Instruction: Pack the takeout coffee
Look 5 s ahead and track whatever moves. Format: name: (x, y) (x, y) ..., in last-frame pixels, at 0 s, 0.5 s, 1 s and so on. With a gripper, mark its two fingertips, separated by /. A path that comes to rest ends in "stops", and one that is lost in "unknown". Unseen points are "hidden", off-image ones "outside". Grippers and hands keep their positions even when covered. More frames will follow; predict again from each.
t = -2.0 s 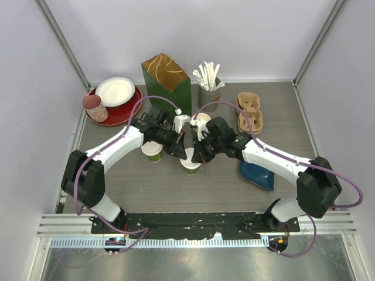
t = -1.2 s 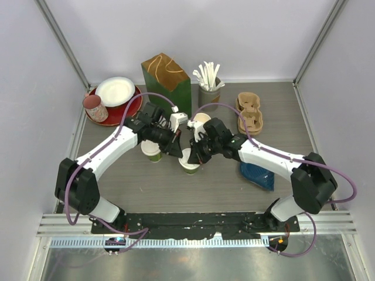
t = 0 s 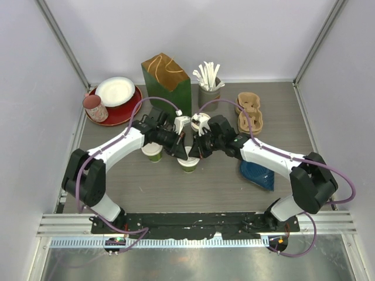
green cup with white lid: (152, 149) (152, 149) (152, 149) (152, 149) (152, 149) (152, 149) (150, 148) (142, 148) (128, 148) (119, 148) (113, 148)
green cup with white lid: (188, 160) (188, 160) (188, 160) (187, 159) (187, 159) (182, 156) (174, 152) (162, 149) (148, 146) (140, 145) (134, 144)
robot's left gripper: (187, 158)/(187, 158) (183, 151)/(183, 151) (173, 145)/(173, 145) (149, 132)/(159, 138) (136, 138)/(151, 145) (136, 140)/(151, 147) (132, 138)/(147, 145) (123, 138)/(139, 143) (116, 133)/(132, 137) (112, 129)/(129, 134) (112, 127)/(129, 132)
robot's right gripper: (190, 155)/(190, 155) (186, 147)/(186, 147) (187, 155)/(187, 155) (177, 147)/(185, 140) (189, 157)/(204, 148) (184, 159)/(198, 150) (173, 153)/(185, 146) (162, 150)/(173, 144) (148, 148)/(159, 141) (134, 146)/(144, 139) (133, 148)/(145, 139)

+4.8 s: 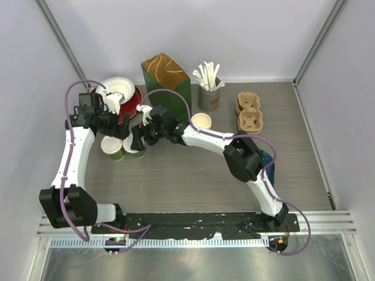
green paper bag: (167, 90) (167, 90) (167, 90) (168, 90) (170, 90) (172, 76) (159, 86) (168, 123) (180, 150) (179, 155) (180, 155)
robot's left gripper: (112, 129)/(129, 134) (113, 127)/(130, 132) (112, 127)/(129, 132) (111, 126)/(128, 131) (111, 127)/(128, 132) (111, 127)/(128, 132) (111, 129)/(128, 134) (105, 125)/(124, 130) (110, 127)/(128, 131) (113, 128)/(131, 132) (115, 128)/(132, 133)
robot's right gripper: (132, 148)/(144, 140) (133, 145)/(146, 135) (140, 134)/(152, 120) (158, 89)/(175, 75) (165, 93)/(167, 91) (171, 86)/(171, 86) (163, 83)/(163, 83) (189, 133)/(189, 133) (194, 165)/(194, 165) (188, 176)/(194, 156) (230, 93)/(250, 90)

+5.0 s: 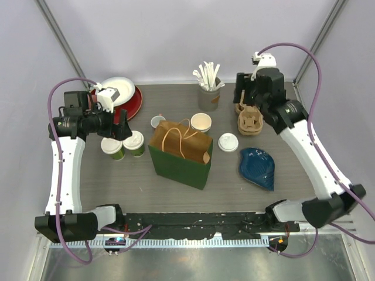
brown pulp cup carrier: (249, 112) (249, 112) (249, 112) (249, 112) (249, 112) (249, 111) (248, 106) (233, 90) (218, 87) (209, 94) (197, 104)
robot's left gripper: (115, 128)/(132, 133) (114, 129)/(131, 134) (115, 129)/(132, 134) (115, 129)/(132, 135) (116, 129)/(132, 136) (116, 129)/(132, 136) (117, 129)/(133, 136) (132, 118)/(144, 127) (161, 109)/(169, 125) (169, 132)/(170, 133) (159, 139)/(159, 139)
robot's right gripper: (235, 92)/(255, 91) (260, 115)/(271, 116) (254, 104)/(265, 112) (252, 104)/(259, 115) (249, 108)/(253, 116) (250, 107)/(252, 110) (249, 104)/(251, 107) (236, 87)/(239, 89) (229, 85)/(232, 86) (219, 93)/(223, 95) (191, 110)/(194, 109)

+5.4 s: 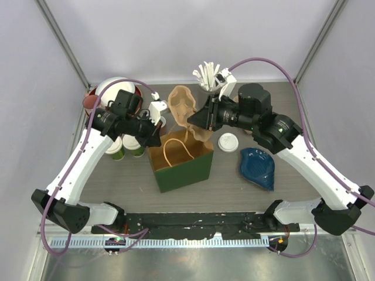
green paper bag: (181, 160) (181, 159) (182, 157) (184, 155) (184, 153) (181, 155) (185, 158) (184, 156) (185, 155) (183, 154) (180, 156)
brown pulp cup carrier: (190, 114) (186, 133) (182, 140) (185, 150) (183, 152) (177, 157) (184, 154) (183, 153) (184, 156) hidden hidden
robot's left gripper: (161, 144)/(161, 144) (162, 144)/(162, 144) (163, 145)/(163, 145) (164, 144)/(164, 144) (164, 143)/(164, 143) (166, 144)/(166, 144) (165, 144)/(165, 144) (163, 140)/(163, 140) (159, 136)/(159, 136) (160, 138)/(160, 138) (159, 140)/(159, 140)
robot's right gripper: (188, 120)/(191, 119) (194, 137)/(196, 135) (185, 138)/(187, 136) (189, 151)/(191, 150) (182, 150)/(184, 148) (174, 156)/(177, 154) (185, 153)/(188, 152) (183, 155)/(186, 153) (187, 166)/(189, 163) (188, 171)/(190, 169) (188, 175)/(190, 173)

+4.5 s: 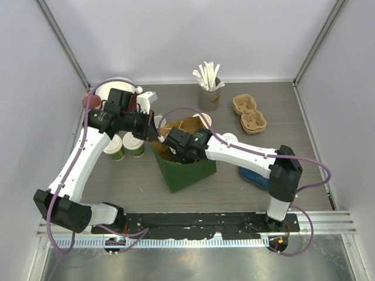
green paper bag: (183, 154) (181, 156) (178, 156) (178, 155) (179, 155) (180, 159) stops
robot's left gripper: (160, 138)/(160, 138) (159, 140)/(159, 140) (158, 140)/(158, 140) (158, 140)/(159, 140) (158, 140)/(158, 140) (157, 143)/(157, 143) (157, 144)/(157, 144) (157, 144)/(157, 144) (157, 142)/(161, 146) (143, 120)/(159, 135) (116, 126)/(129, 130)
robot's right gripper: (188, 171)/(190, 169) (188, 175)/(190, 173) (186, 175)/(188, 173) (184, 176)/(189, 173) (182, 179)/(196, 169) (177, 170)/(193, 160) (176, 162)/(192, 150) (172, 157)/(188, 145) (179, 138)/(198, 128) (178, 132)/(198, 121) (179, 132)/(199, 119)

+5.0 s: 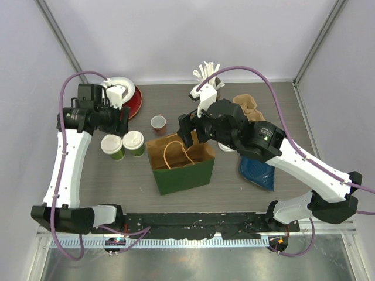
green cup with white lid: (134, 144) (134, 144) (134, 144) (134, 144) (134, 144) (134, 144) (135, 144) (138, 145) (137, 149) (135, 155) (134, 159)
robot's left gripper: (116, 126)/(129, 131) (120, 130)/(133, 134) (122, 133)/(132, 135) (115, 131)/(126, 133) (111, 133)/(123, 134) (124, 132)/(132, 133) (128, 134)/(130, 135) (130, 136)/(130, 136) (129, 140)/(129, 140) (127, 147)/(127, 147) (127, 151)/(127, 151)
robot's right gripper: (179, 132)/(199, 119) (181, 133)/(201, 121) (180, 135)/(199, 122) (140, 98)/(157, 91) (139, 110)/(151, 106) (140, 108)/(153, 104) (141, 109)/(154, 104) (142, 110)/(154, 105) (136, 117)/(146, 111) (133, 136)/(141, 130) (136, 149)/(142, 143)

